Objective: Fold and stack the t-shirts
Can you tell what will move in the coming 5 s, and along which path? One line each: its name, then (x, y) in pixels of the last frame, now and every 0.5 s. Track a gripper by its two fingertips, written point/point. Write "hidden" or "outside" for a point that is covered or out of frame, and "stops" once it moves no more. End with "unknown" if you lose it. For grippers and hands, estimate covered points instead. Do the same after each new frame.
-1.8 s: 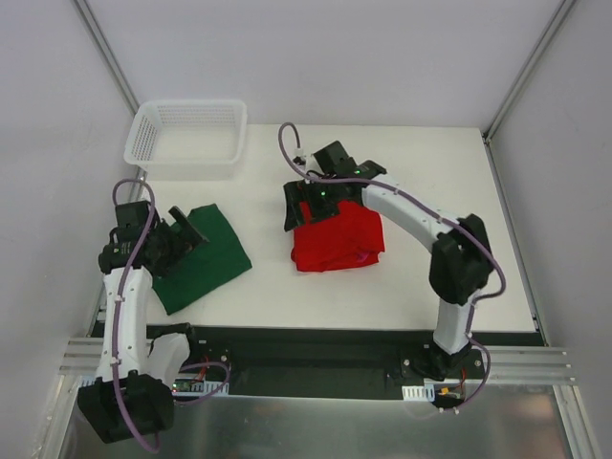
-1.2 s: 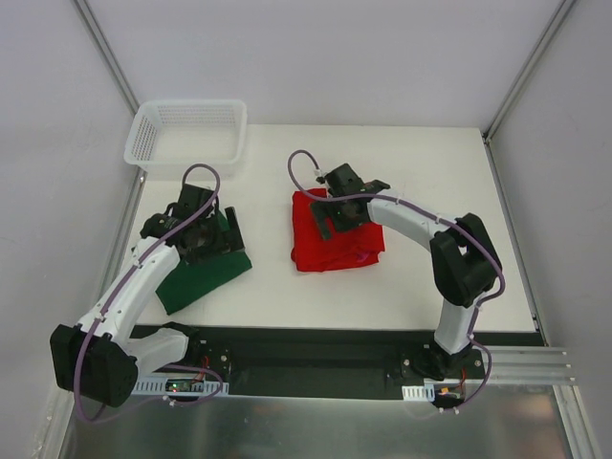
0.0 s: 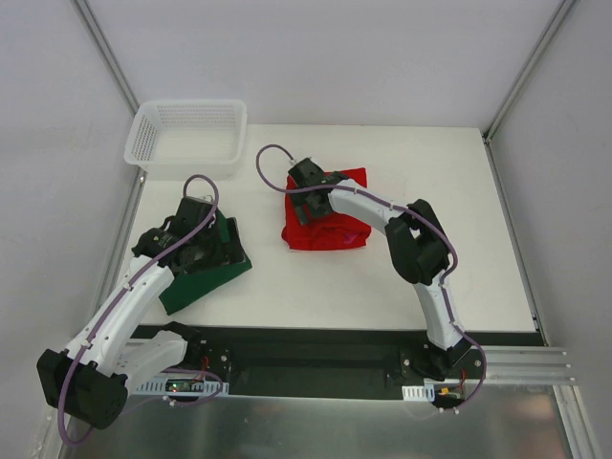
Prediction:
folded red t-shirt: (326, 210) (330, 200) stops
folded green t-shirt: (195, 257) (195, 257) (195, 257) (195, 257) (195, 257) (195, 257) (195, 257) (195, 257) (195, 257) (212, 264) (240, 270)
robot's left gripper: (208, 265)/(243, 257) (210, 268)/(244, 260) (207, 269)/(242, 262) (166, 264)/(201, 248) (174, 259)/(207, 243) (144, 276)/(175, 252) (138, 283)/(170, 257) (138, 285)/(170, 259) (140, 287)/(172, 261) (144, 285)/(175, 259) (146, 282)/(177, 256)
robot's right gripper: (310, 218)/(337, 207) (314, 207)/(341, 197) (316, 207)/(342, 196) (302, 186)/(331, 171) (285, 234)/(307, 214) (237, 263)/(253, 236) (220, 281)/(230, 251) (208, 266)/(220, 236) (202, 272)/(214, 243) (219, 284)/(232, 256) (254, 292)/(271, 267)

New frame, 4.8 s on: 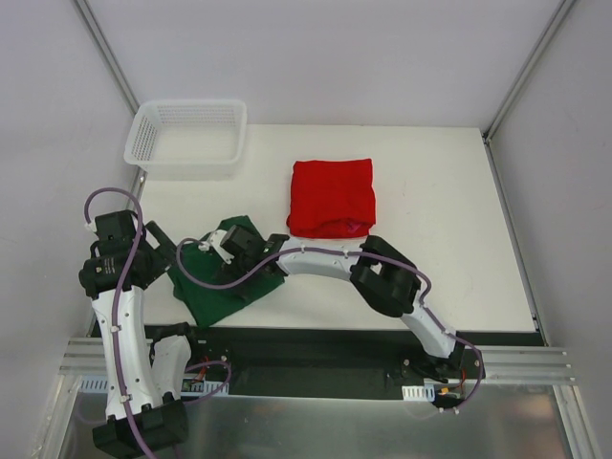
folded green t-shirt: (225, 270) (262, 269) (271, 280) (281, 292) (300, 304) (314, 296) (325, 283) stops
robot's left gripper: (145, 283)/(176, 258) (150, 278)/(181, 254) (174, 265)/(207, 249) (171, 262)/(205, 246) (176, 259)/(211, 244) (181, 257)/(216, 244) (182, 262)/(216, 250) (183, 262)/(218, 250) (184, 264)/(219, 251) (187, 264)/(222, 252) (189, 265)/(224, 254)
robot's right gripper: (239, 291)/(254, 264) (272, 288)/(294, 266) (289, 292)/(314, 274) (287, 314)/(311, 292) (305, 331)/(330, 309) (328, 328)/(356, 310) (330, 304)/(359, 290) (320, 283)/(349, 266) (319, 232)/(346, 217) (320, 209)/(348, 197) (320, 211)/(348, 203)

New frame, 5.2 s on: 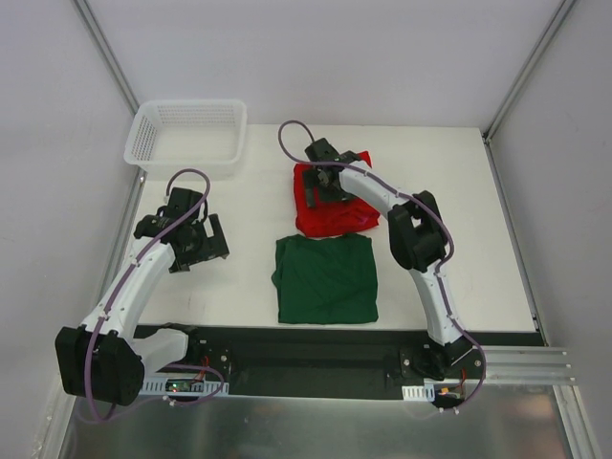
folded red t-shirt: (335, 196) (326, 195) (319, 202) (322, 207) (323, 212) (323, 215) stops
folded green t-shirt: (326, 280) (326, 280) (326, 281) (328, 288) (330, 293) (330, 297) stops
robot's left gripper: (189, 266)/(224, 255) (189, 266)/(223, 255) (190, 266)/(224, 256) (191, 266)/(226, 255) (193, 267)/(228, 256) (195, 267)/(229, 256) (196, 266)/(230, 256) (200, 267)/(235, 257) (221, 255)/(254, 246) (251, 279)/(276, 271) (260, 294)/(281, 284)
robot's right gripper: (316, 207)/(344, 201) (304, 201)/(333, 201) (298, 212)/(327, 211) (301, 218)/(330, 216) (301, 225)/(330, 221) (299, 231)/(329, 227) (299, 230)/(328, 227) (301, 230)/(331, 226) (374, 196)/(409, 200) (373, 283)/(399, 289) (367, 293)/(390, 299)

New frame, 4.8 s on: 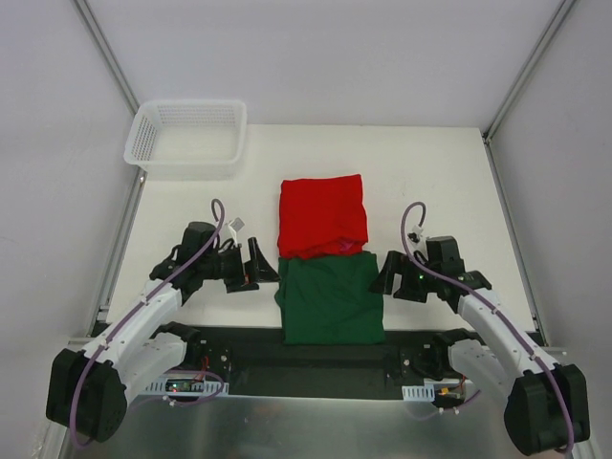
robot's left gripper: (260, 284)/(280, 276) (261, 300)/(284, 289) (273, 298)/(294, 287) (281, 297)/(302, 287) (284, 297)/(304, 288) (280, 298)/(301, 290) (277, 299)/(300, 291) (287, 297)/(309, 290) (290, 298)/(300, 295) (294, 298)/(295, 298) (294, 297)/(295, 297)
robot's right gripper: (369, 288)/(393, 294) (363, 288)/(385, 294) (357, 283)/(378, 289) (349, 289)/(371, 293) (338, 298)/(363, 302) (345, 308)/(373, 313) (339, 311)/(368, 316) (330, 307)/(358, 313) (338, 307)/(359, 312) (354, 311)/(355, 311) (360, 312)/(362, 312)

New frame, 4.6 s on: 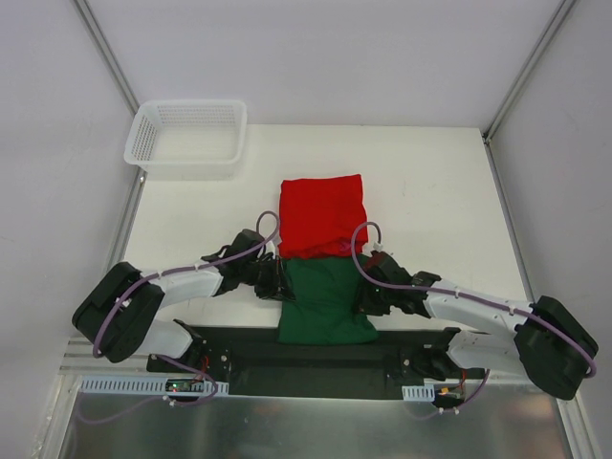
folded green t-shirt: (326, 300) (329, 297) (330, 293) (329, 283) (327, 266) (327, 245) (328, 220) (323, 197) (323, 180) (323, 163) (322, 166)
robot's left gripper: (294, 297)/(295, 297) (292, 297)/(293, 297) (293, 288)/(294, 288) (290, 283)/(291, 283) (290, 266)/(291, 266) (288, 244)/(289, 244) (295, 225)/(296, 225) (286, 188)/(287, 188) (294, 171)/(295, 171) (291, 161)/(292, 161) (294, 163)/(295, 162)
robot's right gripper: (355, 311)/(356, 311) (361, 309)/(362, 309) (363, 303)/(364, 303) (362, 295)/(363, 295) (362, 279)/(364, 279) (362, 249)/(363, 249) (366, 231)/(368, 230) (353, 201)/(355, 201) (357, 181)/(359, 181) (353, 166)/(354, 166) (351, 170)/(353, 169)

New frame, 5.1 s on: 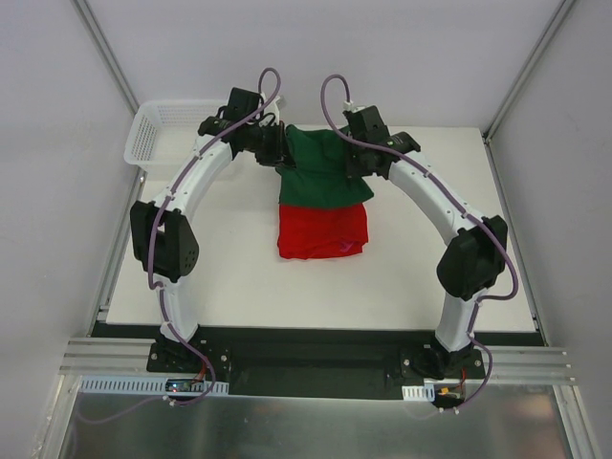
folded green t-shirt: (322, 167) (323, 187) (324, 200) (325, 211) (324, 216) stops
robot's left gripper: (295, 165)/(296, 165) (293, 186)/(294, 186) (292, 195)/(293, 195) (296, 213)/(297, 212) (295, 215)/(296, 214) (293, 202)/(294, 202) (291, 197)/(292, 197) (288, 202)/(294, 201) (271, 175)/(301, 172) (291, 193)/(319, 190) (289, 201)/(317, 200)
robot's right gripper: (351, 172)/(352, 172) (351, 186)/(352, 186) (351, 196)/(352, 195) (352, 212)/(354, 211) (349, 218)/(351, 217) (347, 215)/(349, 214) (346, 210)/(348, 210) (341, 213)/(353, 212) (335, 191)/(368, 186) (325, 196)/(356, 190) (328, 206)/(357, 197)

